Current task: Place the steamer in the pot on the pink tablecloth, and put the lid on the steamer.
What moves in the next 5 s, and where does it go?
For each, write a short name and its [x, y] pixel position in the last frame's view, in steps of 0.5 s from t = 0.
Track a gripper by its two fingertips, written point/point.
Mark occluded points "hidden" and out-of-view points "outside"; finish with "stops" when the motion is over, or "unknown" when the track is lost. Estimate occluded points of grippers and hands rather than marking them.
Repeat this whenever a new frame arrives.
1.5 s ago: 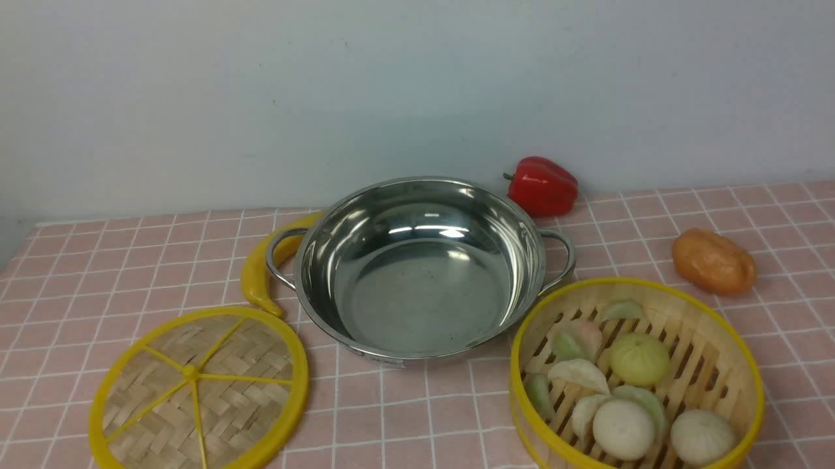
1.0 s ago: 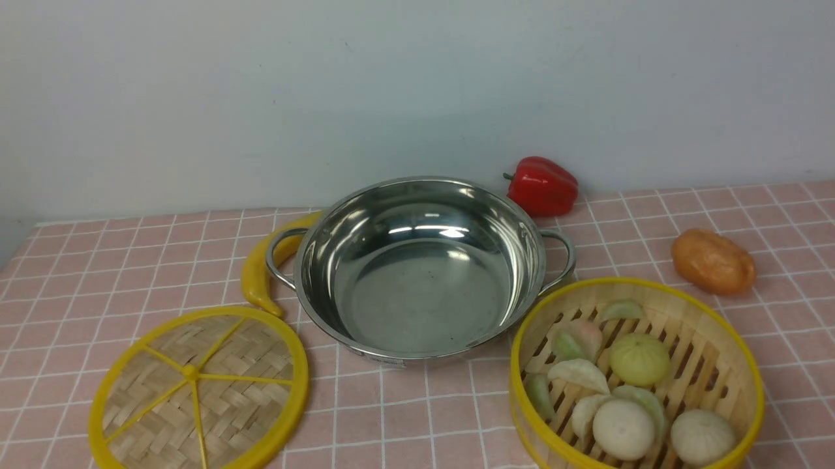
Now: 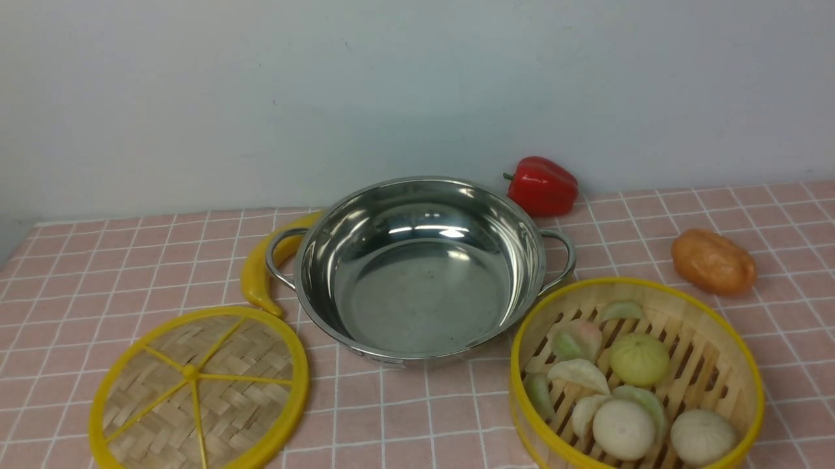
yellow-rimmed bamboo steamer with dumplings: [637, 380] [637, 380] [637, 380] [637, 380] [637, 380] [637, 380] [657, 378] [615, 319] [485, 239] [430, 243] [421, 263]
robot's left gripper: outside outside outside [103, 355]/[138, 352] [140, 414]/[172, 410] stops
robot's right gripper: outside outside outside outside [756, 361]/[784, 360] [745, 359]/[772, 358] [746, 385]/[752, 385] [765, 260]/[772, 259] [514, 191]/[519, 190] [496, 189]/[500, 188] [497, 225]/[502, 223]

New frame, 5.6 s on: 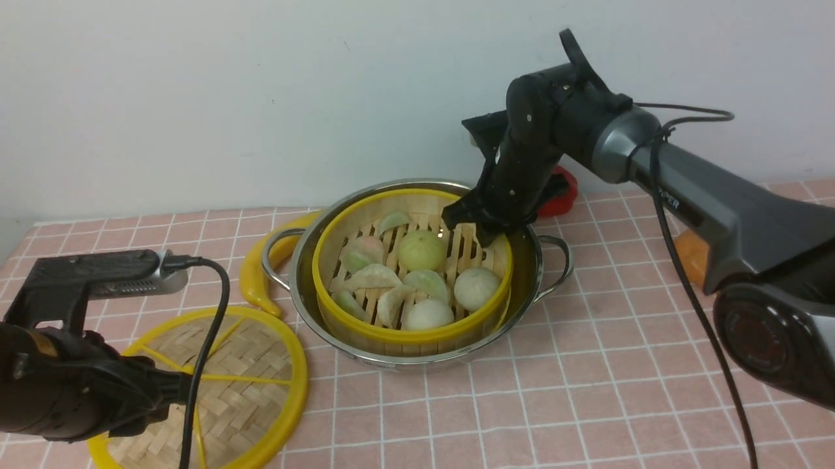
yellow-rimmed woven bamboo lid: [198, 392] [198, 392] [198, 392] [198, 392] [197, 394] [195, 396] [193, 394] [197, 370] [242, 302] [287, 235] [380, 235]
robot's left gripper: [132, 409]/[165, 407] [130, 343]/[162, 340] [158, 354]/[187, 352] [174, 361]/[201, 360] [182, 367]/[207, 366] [185, 370]/[200, 369] [181, 373]/[196, 372] [174, 346]/[189, 345] [126, 278]/[143, 279] [232, 180]/[248, 183] [381, 188]/[395, 192]
robot's right gripper: [481, 240]/[494, 237] [477, 123]/[516, 115] [587, 21]/[641, 8] [741, 119]/[804, 100] [763, 118]/[828, 100] stops

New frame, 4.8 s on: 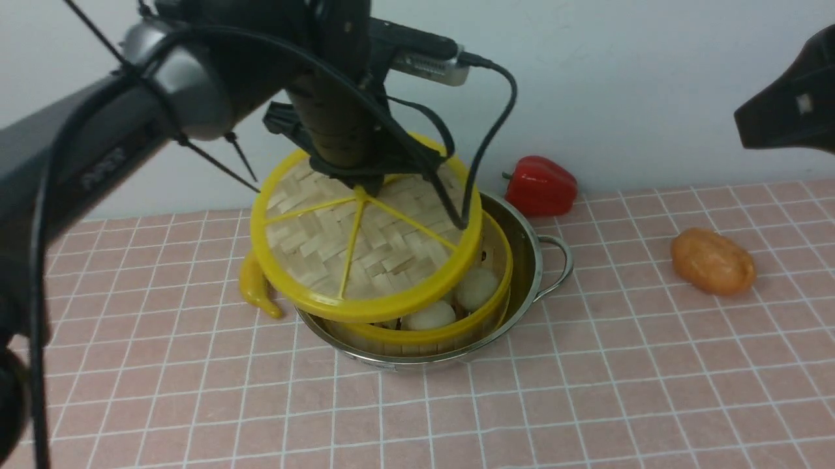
yellow-rimmed woven bamboo lid: [367, 225] [399, 249] [407, 257] [409, 258] stops
robot's left gripper: [361, 179]/[375, 183] [395, 205]/[408, 209] [405, 213]/[418, 217] [410, 213]/[422, 217] [413, 215]/[425, 220] [414, 222]/[426, 226] [407, 216]/[429, 225] outside/[394, 15] [163, 49]/[168, 51] [173, 317]/[173, 317] [172, 348]/[177, 350]
robot's right gripper: [763, 120]/[829, 104] [763, 120]/[829, 104] [763, 120]/[829, 104] [763, 120]/[829, 104] [763, 120]/[829, 104] [763, 120]/[829, 104] [763, 121]/[829, 105] [793, 135]/outside outside outside outside

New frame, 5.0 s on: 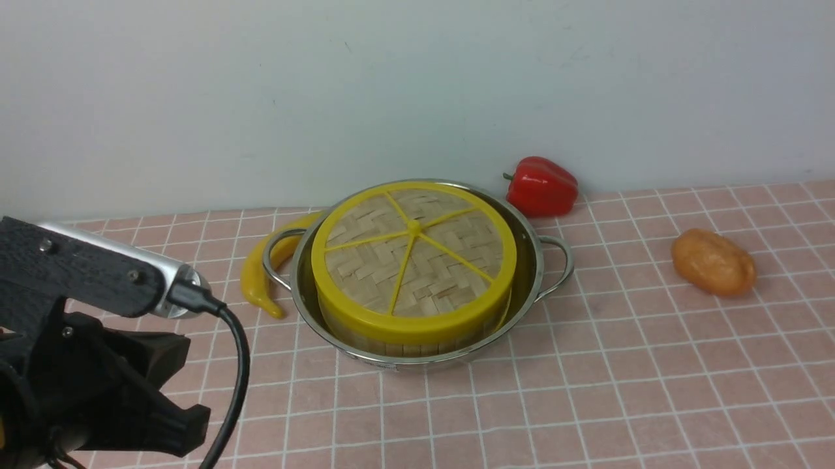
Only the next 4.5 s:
robot's left gripper: [172, 348]/[177, 350] outside outside outside outside outside outside stops

